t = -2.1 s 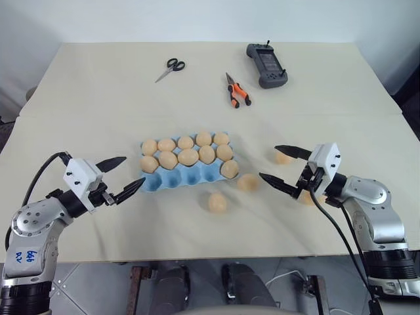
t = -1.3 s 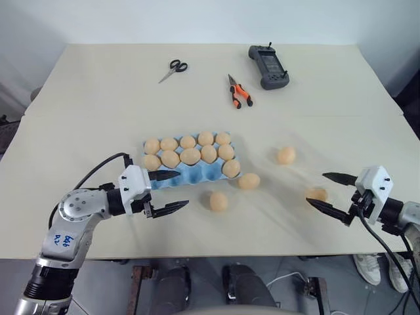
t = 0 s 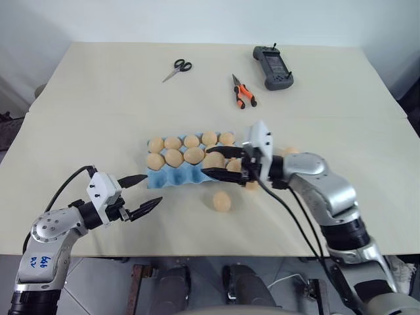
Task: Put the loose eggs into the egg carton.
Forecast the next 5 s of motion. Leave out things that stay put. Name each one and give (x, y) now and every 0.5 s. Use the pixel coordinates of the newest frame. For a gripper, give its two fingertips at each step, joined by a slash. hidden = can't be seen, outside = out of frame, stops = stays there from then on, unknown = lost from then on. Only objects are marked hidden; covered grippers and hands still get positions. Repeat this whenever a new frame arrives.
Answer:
brown egg: (213, 162) (196, 175) (198, 174) (192, 174) (194, 175) (192, 176) (192, 176) (192, 178) (196, 173) (206, 172) (214, 176)
left gripper: (148, 176)/(163, 197) (150, 170)/(166, 192) (160, 165)/(175, 188) (161, 171)/(174, 194) (145, 175)/(160, 198) (145, 174)/(161, 196) (144, 172)/(160, 195) (144, 172)/(160, 194) (144, 172)/(161, 194) (145, 171)/(162, 192) (152, 168)/(168, 191)
right gripper: (206, 151)/(200, 170) (199, 157)/(191, 185) (238, 148)/(227, 177) (225, 156)/(216, 186) (190, 158)/(184, 188) (187, 166)/(185, 182) (187, 167)/(185, 184) (189, 168)/(187, 187) (195, 164)/(192, 178) (205, 157)/(201, 179) (232, 155)/(225, 185)

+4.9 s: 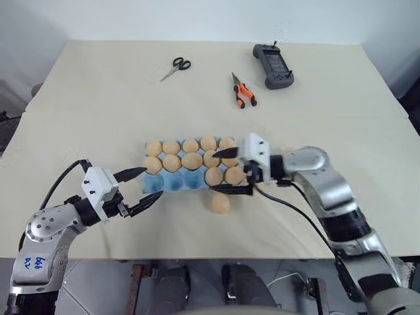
brown egg: (214, 177) (213, 176) (212, 175) (213, 175) (211, 175) (210, 176) (208, 176) (209, 176) (206, 180) (204, 184) (204, 184)
brown egg: (289, 156) (288, 156) (286, 154) (276, 148) (231, 131) (205, 134) (216, 133) (220, 133) (216, 132) (214, 133) (196, 135)
brown egg: (253, 182) (251, 182) (249, 181) (251, 182) (248, 181) (247, 182) stops
brown egg: (220, 203) (220, 202) (219, 201) (221, 201) (218, 201) (217, 202) (216, 202) (216, 202) (215, 203) (214, 205) (210, 208)
blue egg carton: (192, 165) (192, 164) (190, 163) (192, 163) (189, 164) (188, 165) (187, 165) (186, 165) (185, 167) stops
left gripper: (147, 169)/(163, 191) (169, 166)/(184, 193) (180, 165)/(192, 193) (169, 165)/(184, 192) (151, 165)/(170, 189) (147, 165)/(167, 189) (142, 161)/(163, 184) (141, 159)/(163, 182) (142, 159)/(164, 182) (142, 159)/(165, 181) (136, 168)/(155, 193)
right gripper: (212, 156)/(209, 188) (300, 155)/(278, 177) (315, 157)/(293, 172) (286, 145)/(272, 156) (262, 140)/(257, 147) (246, 119)/(234, 139) (229, 112)/(216, 134) (225, 111)/(212, 130) (219, 117)/(209, 134) (215, 126)/(207, 138) (199, 126)/(190, 143)

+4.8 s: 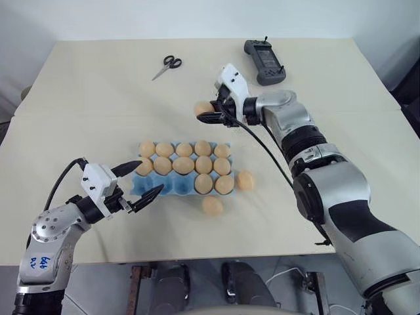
brown egg: (204, 110) (185, 173) (184, 183) (186, 182) (188, 181) (187, 181) (188, 182) (187, 182) (182, 182) (186, 183) (187, 183)
brown egg: (245, 180) (243, 181) (242, 180) (244, 180) (245, 180) (244, 179) (245, 180) (246, 179) (230, 164) (174, 169) (165, 176)
brown egg: (212, 206) (207, 212) (197, 220) (197, 219) (202, 216) (204, 213) (202, 215) (205, 213) (200, 212) (202, 216) (203, 217)
left gripper: (142, 161)/(164, 184) (126, 179)/(142, 206) (132, 178)/(148, 206) (138, 179)/(153, 207) (144, 175)/(157, 204) (149, 172)/(162, 201) (161, 173)/(172, 203) (167, 175)/(178, 206) (134, 175)/(152, 200) (126, 177)/(147, 201) (135, 175)/(154, 200)
right gripper: (207, 102)/(196, 117) (187, 162)/(180, 182) (177, 168)/(176, 201) (250, 165)/(242, 195) (286, 166)/(274, 196) (277, 168)/(267, 197) (247, 169)/(241, 195) (245, 169)/(239, 187) (230, 153)/(224, 177) (174, 157)/(168, 181) (199, 147)/(191, 174)

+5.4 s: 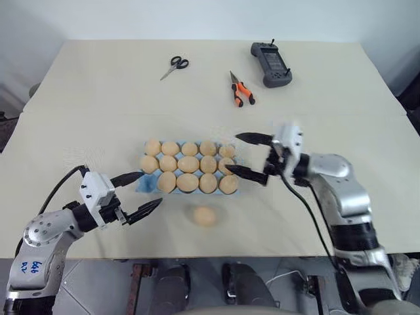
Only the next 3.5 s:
brown egg: (204, 216) (203, 214) (203, 214) (204, 215) (204, 218) (183, 204) (158, 186) (134, 173)
left gripper: (144, 173)/(163, 198) (146, 171)/(162, 198) (144, 175)/(159, 202) (135, 190)/(149, 217) (134, 189)/(149, 217) (125, 190)/(143, 215) (114, 191)/(136, 214) (104, 192)/(129, 211)
right gripper: (235, 136)/(224, 165) (276, 161)/(263, 190) (247, 183)/(245, 218) (202, 197)/(207, 233) (196, 207)/(200, 229) (176, 195)/(178, 213) (150, 178)/(150, 194) (127, 165)/(125, 181)

